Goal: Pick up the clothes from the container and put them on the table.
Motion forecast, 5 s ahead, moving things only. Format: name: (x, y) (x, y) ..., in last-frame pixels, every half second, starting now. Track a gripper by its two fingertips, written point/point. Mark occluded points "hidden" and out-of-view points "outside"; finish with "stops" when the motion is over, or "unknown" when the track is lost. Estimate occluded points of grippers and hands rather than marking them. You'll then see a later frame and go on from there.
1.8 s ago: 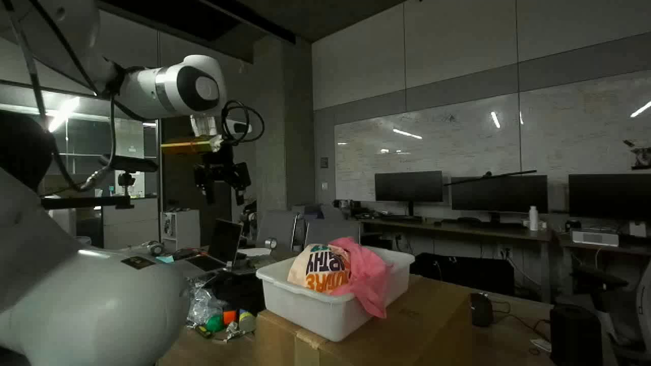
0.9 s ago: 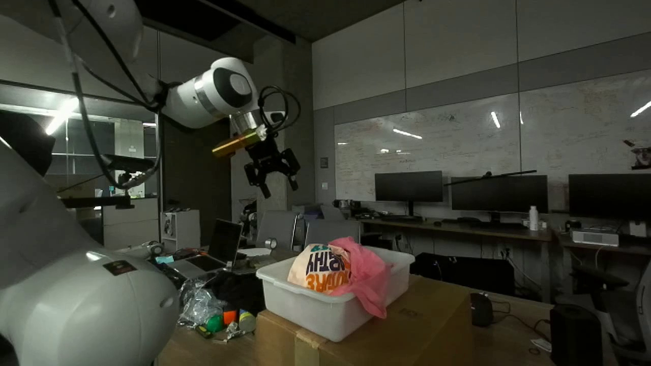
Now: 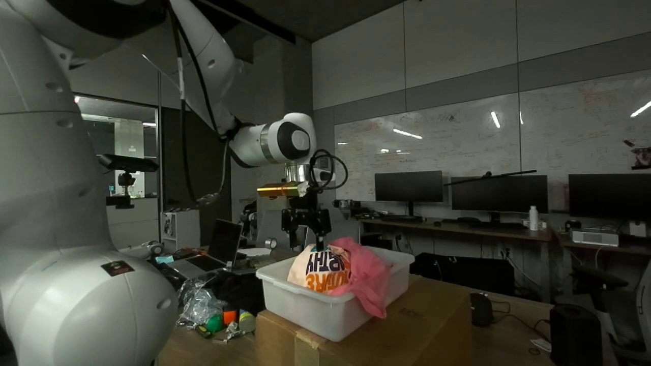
peach printed shirt: (322, 270) (322, 271) (322, 273) (321, 274) (319, 254) (316, 232) (295, 218) (272, 204) (251, 270) (229, 342) (228, 347)
gripper: (320, 251)/(295, 248) (323, 261)/(298, 257) (320, 264)/(304, 261) (314, 264)/(312, 263) (312, 248)/(310, 248) (310, 184)/(309, 184) (298, 143)/(296, 143) (265, 151)/(263, 151) (230, 166)/(228, 166) (232, 179)/(221, 181) (283, 168)/(259, 177)

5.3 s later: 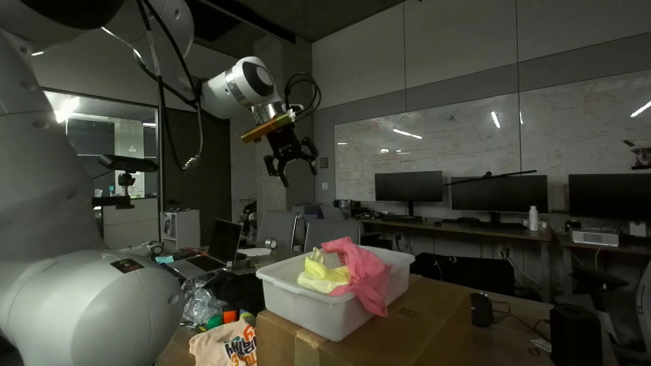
pink cloth: (362, 273) (362, 273) (362, 273) (362, 273) (363, 276) (364, 280) (364, 284) (362, 279) (337, 259) (307, 234) (277, 210)
gripper: (315, 174)/(289, 185) (339, 207)/(311, 216) (354, 226)/(325, 233) (357, 243)/(328, 249) (361, 252)/(331, 258) (367, 260)/(339, 266) (361, 267)/(351, 269) (349, 270)/(348, 270) (345, 217)/(343, 217) (317, 152)/(315, 152) (270, 142)/(269, 143)

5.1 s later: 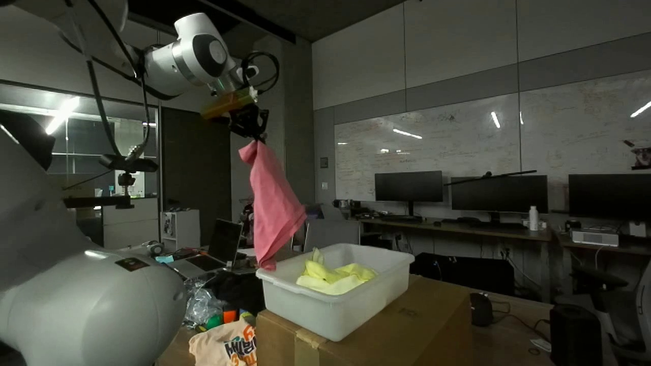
pink cloth: (273, 206) (241, 226) (223, 298) (221, 346) stops
gripper: (264, 144)/(263, 144) (236, 156)/(235, 157) (249, 164)/(233, 169) (289, 164)/(264, 174) (324, 200)/(299, 208) (333, 240)/(309, 242) (332, 255)/(309, 252) (332, 264)/(309, 260) (331, 275)/(309, 269) (332, 280)/(311, 274) (325, 281)/(318, 278)

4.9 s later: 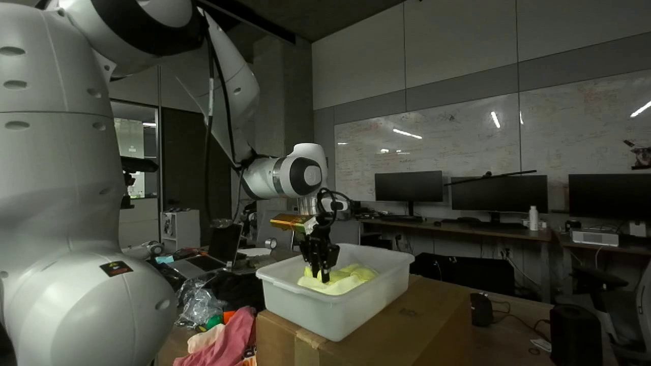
bright yellow cloth: (339, 274) (340, 262) (343, 245) (324, 215) (293, 194) (256, 205) (242, 288) (241, 332) stops
gripper: (326, 281)/(317, 278) (318, 272)/(316, 271) (323, 221)/(321, 221) (309, 170)/(307, 169) (280, 145)/(278, 145) (246, 157)/(243, 158) (253, 165)/(236, 171) (291, 170)/(267, 179) (320, 205)/(296, 214) (330, 241)/(305, 247) (337, 256)/(313, 255)

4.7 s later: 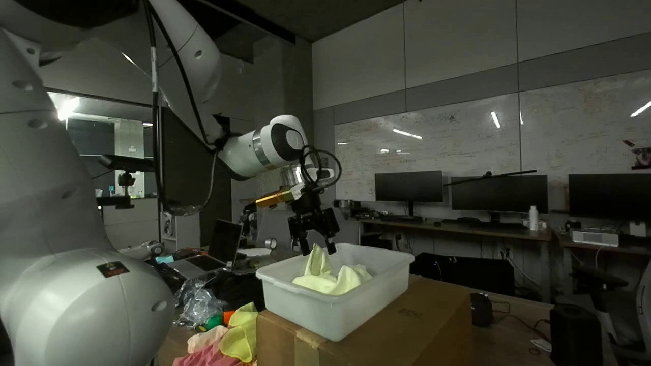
pale yellow cloth: (332, 279) (332, 279) (332, 280) (333, 283) (335, 286) (338, 286) (339, 284) (340, 275) (346, 246) (333, 218) (283, 203)
gripper: (333, 252)/(308, 254) (342, 254)/(317, 252) (338, 270)/(312, 267) (339, 285)/(312, 282) (342, 293)/(315, 291) (338, 296)/(324, 295) (335, 289)/(334, 289) (341, 264)/(340, 263) (345, 207)/(344, 207) (324, 162)/(324, 162) (273, 151)/(272, 151)

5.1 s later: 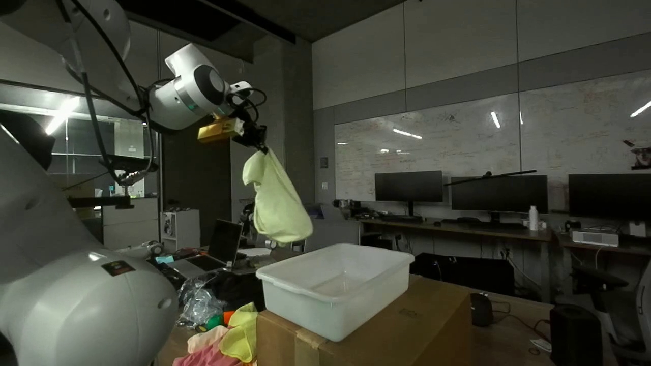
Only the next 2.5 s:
pale yellow cloth: (277, 201) (229, 252) (222, 329) stops
gripper: (266, 152)/(265, 152) (246, 168)/(238, 170) (266, 174)/(245, 180) (284, 179)/(259, 190) (269, 184)/(242, 194) (263, 187)/(239, 194)

